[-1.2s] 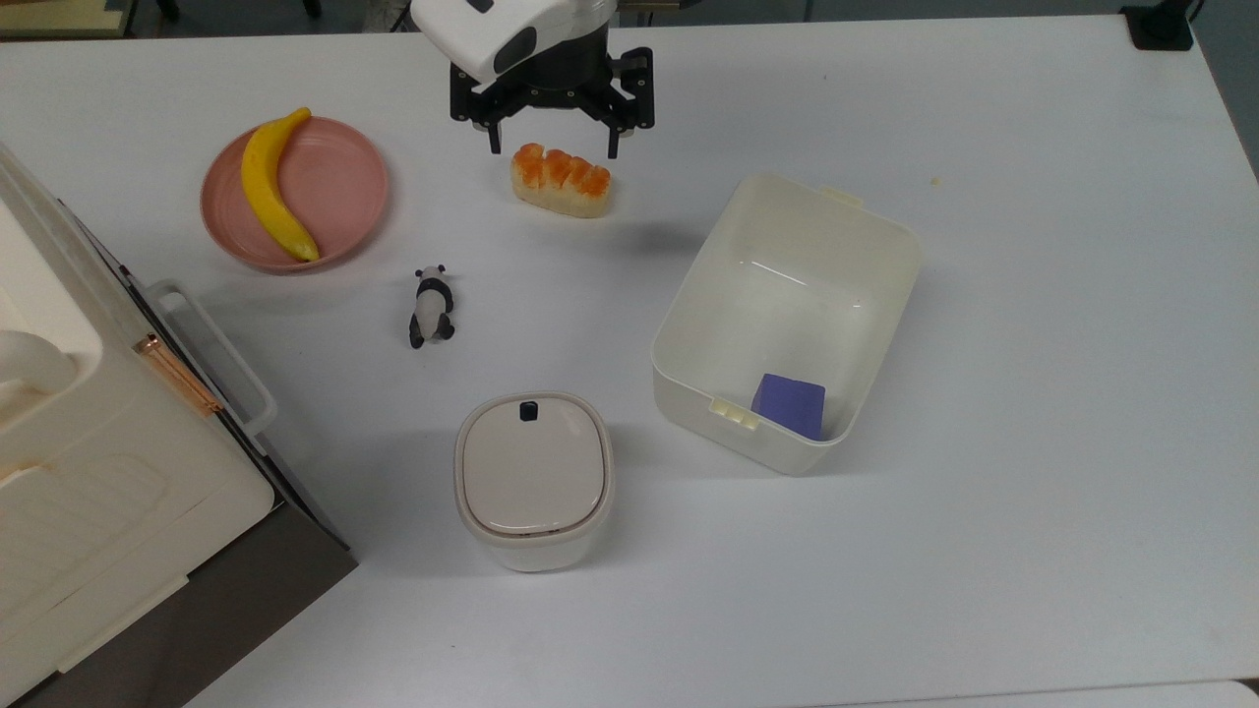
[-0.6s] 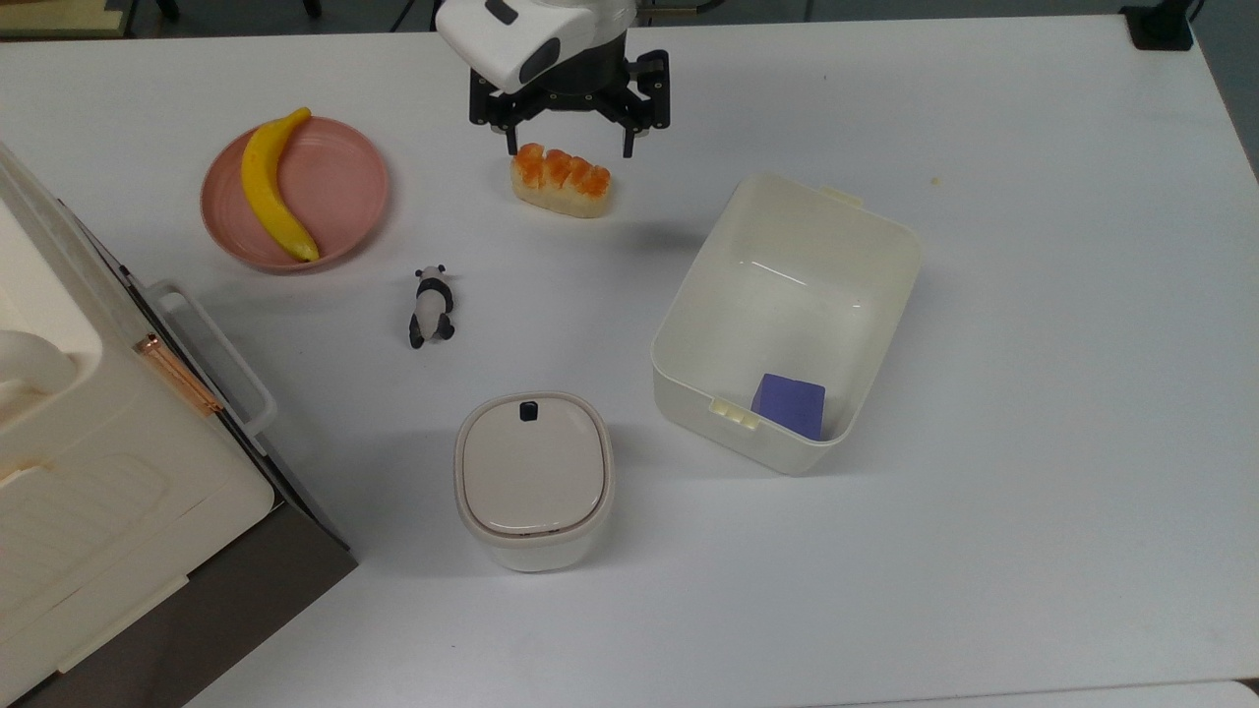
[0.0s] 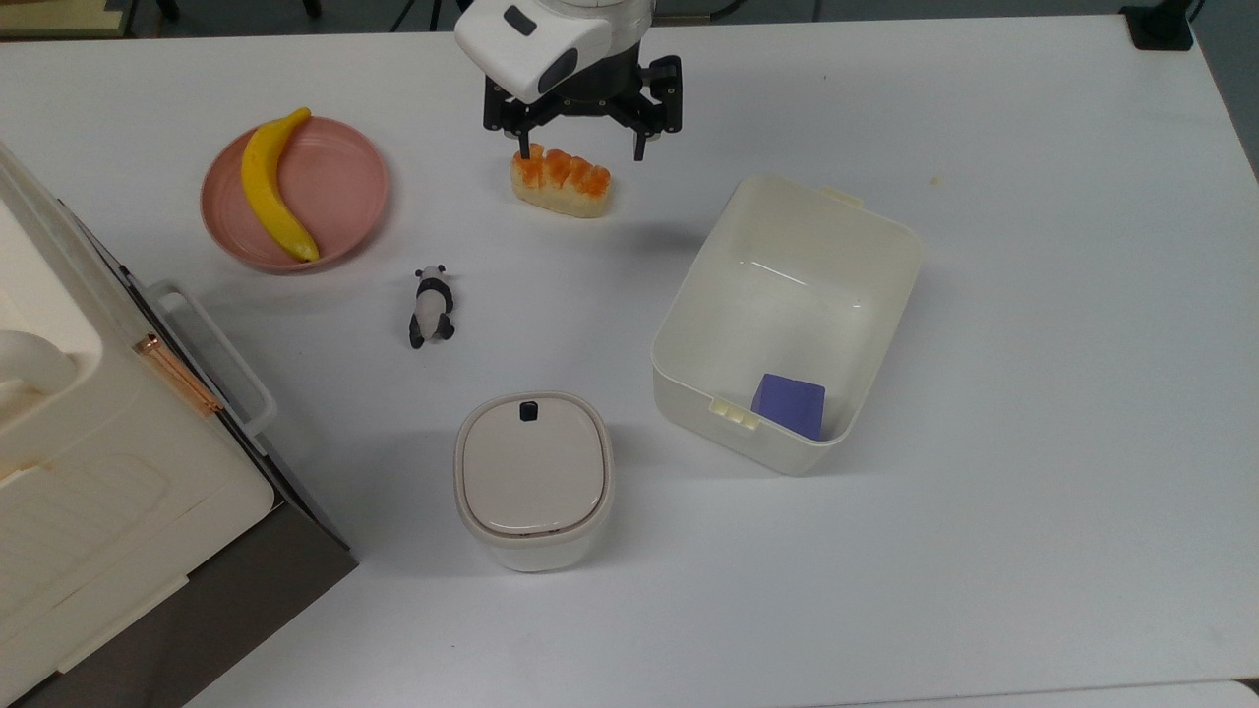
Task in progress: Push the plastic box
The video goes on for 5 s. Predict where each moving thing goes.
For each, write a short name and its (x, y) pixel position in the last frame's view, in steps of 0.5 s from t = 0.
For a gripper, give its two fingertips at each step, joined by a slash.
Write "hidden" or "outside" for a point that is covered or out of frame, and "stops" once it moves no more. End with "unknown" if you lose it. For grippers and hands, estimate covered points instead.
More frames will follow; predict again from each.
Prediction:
translucent white plastic box: (787, 323) (787, 323) (787, 323) (787, 323) (787, 323) (788, 325) (799, 329) (837, 329) (868, 326) stops
blue block: (789, 409) (789, 409) (789, 409) (789, 409) (789, 409) (790, 412) (802, 416) (839, 415) (868, 413) stops
gripper: (530, 150)/(632, 153) (530, 153)/(632, 155) (528, 153)/(630, 155) (532, 157)/(633, 158) (578, 201)/(665, 164) (647, 269)/(705, 207) (662, 322)/(711, 259) (718, 314)/(762, 251) (745, 314)/(798, 257) (659, 282)/(731, 230) (532, 174)/(631, 143)

